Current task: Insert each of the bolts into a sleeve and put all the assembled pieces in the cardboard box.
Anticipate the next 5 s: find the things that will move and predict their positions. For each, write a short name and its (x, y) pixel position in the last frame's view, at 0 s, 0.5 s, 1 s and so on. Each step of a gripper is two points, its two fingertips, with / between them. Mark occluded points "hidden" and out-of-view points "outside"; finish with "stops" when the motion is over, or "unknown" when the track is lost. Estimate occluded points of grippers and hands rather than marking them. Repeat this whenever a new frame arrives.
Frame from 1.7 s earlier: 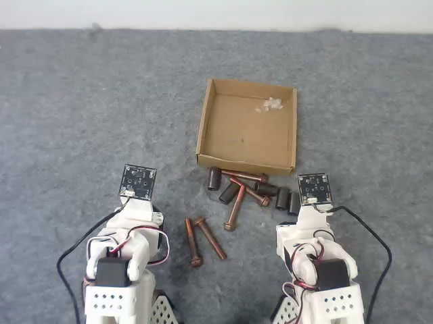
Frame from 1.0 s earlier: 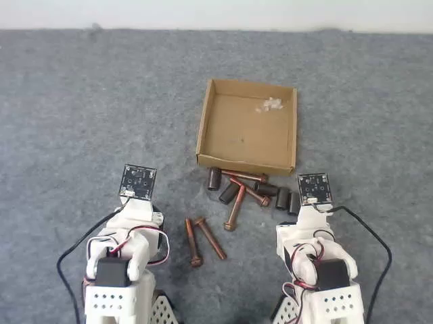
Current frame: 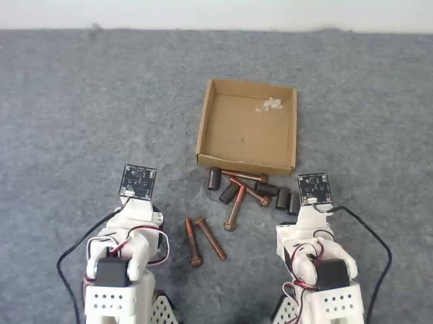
left gripper: (143, 201)/(149, 202) (143, 201)/(149, 202) (143, 195)/(149, 196) (143, 190)/(149, 191) (142, 194)/(148, 195) (140, 198)/(145, 199) (137, 200)/(143, 200) (137, 202)/(143, 203) stops
right gripper: (296, 213)/(302, 213) (296, 213)/(302, 213) (296, 213)/(302, 213) (302, 201)/(308, 200) (306, 194)/(313, 193) (306, 196)/(315, 195) (303, 199)/(317, 197) (295, 199)/(311, 197) (287, 200)/(306, 198) (287, 203)/(306, 201) (286, 204)/(306, 201)

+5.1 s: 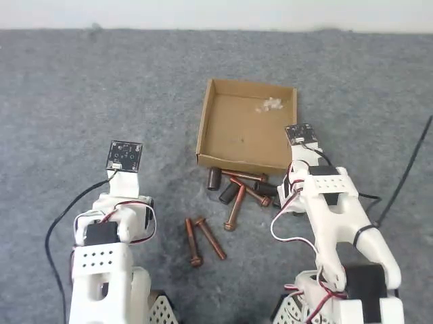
copper bolt: (210, 238) (210, 238) (210, 238) (210, 238) (210, 238) (210, 238) (210, 238) (210, 238) (207, 237) (202, 236) (196, 234)
left gripper: (136, 205)/(142, 206) (135, 205)/(141, 206) (136, 206)/(142, 207) (137, 206)/(143, 207) (138, 206)/(145, 207) (170, 207)/(179, 211) (191, 220)/(206, 228) (194, 226)/(213, 234) (193, 225)/(212, 233) (192, 225)/(210, 232) (191, 223)/(208, 230)
right gripper: (286, 204)/(306, 200) (287, 202)/(307, 199) (286, 204)/(304, 200) (285, 206)/(300, 201) (293, 205)/(307, 202) (298, 204)/(311, 202) stops

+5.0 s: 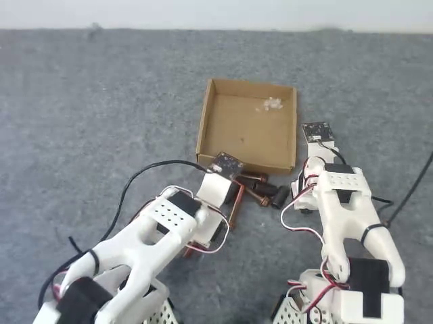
copper bolt: (197, 236) (189, 219) (181, 202) (181, 202) (181, 202) (181, 202) (182, 202) (182, 202) (179, 195) (150, 173) (148, 170)
left gripper: (191, 224)/(208, 231) (182, 211)/(199, 215) (173, 198)/(189, 200) (171, 198)/(188, 199) (170, 197)/(188, 197) (170, 194)/(191, 194) (173, 193)/(194, 193) (178, 191)/(187, 191) (174, 183)/(183, 183) (143, 162)/(152, 159) (141, 161)/(150, 159)
right gripper: (298, 204)/(311, 202) (298, 204)/(311, 202) (298, 204)/(311, 202) (298, 204)/(311, 202) (298, 204)/(311, 202) (298, 204)/(311, 202) (298, 204)/(311, 202) (298, 204)/(311, 202) (298, 204)/(311, 202) (298, 204)/(311, 202) (332, 159)/(346, 159)

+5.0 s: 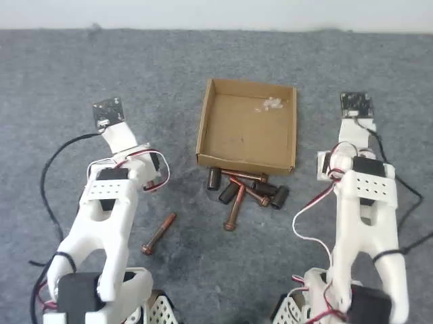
black sleeve: hidden (344, 88) (318, 68) (293, 111) (270, 137) (250, 152) (230, 167) (226, 174) stops
copper bolt: (148, 170) (148, 170) (148, 169) (148, 169) (148, 169) (148, 169) (148, 169) (149, 161) (163, 141) (192, 129) (209, 130)
left gripper: (141, 161)/(150, 159) (141, 161)/(150, 159) (141, 161)/(150, 158) (141, 161)/(150, 158) (141, 161)/(150, 158) (141, 161)/(150, 158) (141, 161)/(150, 158) (142, 151)/(151, 149) (156, 131)/(166, 130) (185, 119)/(197, 120) (203, 120)/(215, 122)
right gripper: (332, 159)/(346, 159) (336, 88)/(352, 88) (310, 66)/(327, 66) (285, 109)/(302, 108) (263, 136)/(279, 133) (243, 152)/(258, 148) (224, 168)/(238, 162) (219, 176)/(234, 170) stops

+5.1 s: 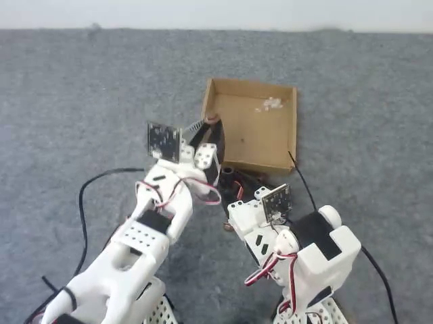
copper bolt: (212, 131) (202, 144) (202, 143) (202, 141) (203, 142) (214, 146) (212, 150) (212, 152) (213, 153) stops
left gripper: (206, 121)/(219, 122) (194, 136)/(207, 138) (195, 134)/(207, 135) (195, 132)/(206, 132) (197, 133)/(208, 133) (207, 135)/(218, 136) (205, 140)/(217, 141) (205, 142)/(217, 144) (206, 144)/(219, 146) stops
right gripper: (221, 178)/(235, 173) (221, 178)/(235, 173) (218, 180)/(232, 175) (215, 182)/(230, 176) stops

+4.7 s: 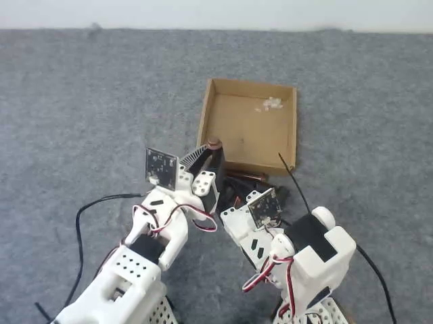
copper bolt: (215, 155) (216, 155) (216, 155) (217, 157) (217, 159) (218, 161) (221, 165) (223, 168) (221, 175) stops
left gripper: (208, 146)/(221, 148) (208, 146)/(221, 149) (209, 146)/(221, 150) (210, 148)/(222, 152) (210, 151)/(223, 155) (211, 153)/(223, 157) (214, 156)/(227, 161) (217, 158)/(232, 165) (213, 159)/(245, 175) (206, 156)/(239, 165) (199, 149)/(232, 155)

